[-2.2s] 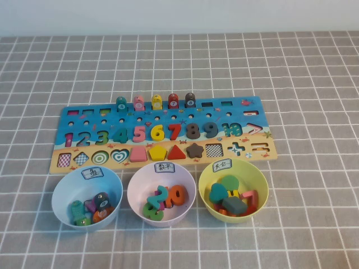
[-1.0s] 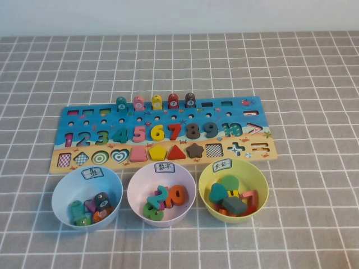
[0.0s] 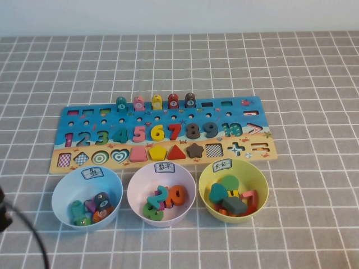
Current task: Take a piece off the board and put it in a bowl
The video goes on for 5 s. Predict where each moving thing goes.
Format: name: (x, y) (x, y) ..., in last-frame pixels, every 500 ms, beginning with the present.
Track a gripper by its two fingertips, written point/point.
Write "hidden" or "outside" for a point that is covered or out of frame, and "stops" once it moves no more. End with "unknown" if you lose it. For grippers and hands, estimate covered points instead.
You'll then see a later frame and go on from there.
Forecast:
robot's left gripper: outside (40, 136)/(40, 136) (106, 123)/(106, 123) (116, 136)/(126, 139) (111, 123)/(134, 125) (105, 128)/(125, 130) (107, 131)/(125, 133) (110, 134)/(128, 135) (111, 135)/(128, 136) (114, 136)/(125, 137) (113, 133)/(124, 134)

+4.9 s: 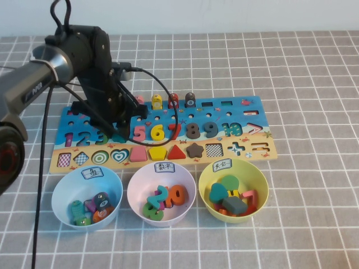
teal number 4 piece: (119, 134) (113, 125) (108, 129) (114, 184) (148, 211) (153, 207) (159, 202) (167, 186) hidden hidden (176, 201)
pink bowl of number pieces: (162, 194) (162, 194) (162, 194) (162, 194) (162, 194) (164, 189) stops
robot's left gripper: (114, 134)/(125, 135) (108, 119)/(120, 120) (94, 118)/(108, 121) (105, 196)/(117, 204) (137, 213)/(148, 224) (149, 209)/(160, 217) (150, 208)/(162, 216) (160, 186)/(172, 192) (159, 188)/(171, 193) (153, 192)/(177, 201) (142, 185)/(162, 194)

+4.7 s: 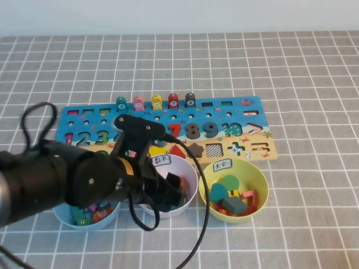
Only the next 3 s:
robot's left gripper: (152, 182)/(177, 192) (131, 183)/(134, 184) (76, 197)/(76, 197) (71, 204)/(71, 204) outside (20, 250)/(21, 250) (24, 262)/(24, 262)

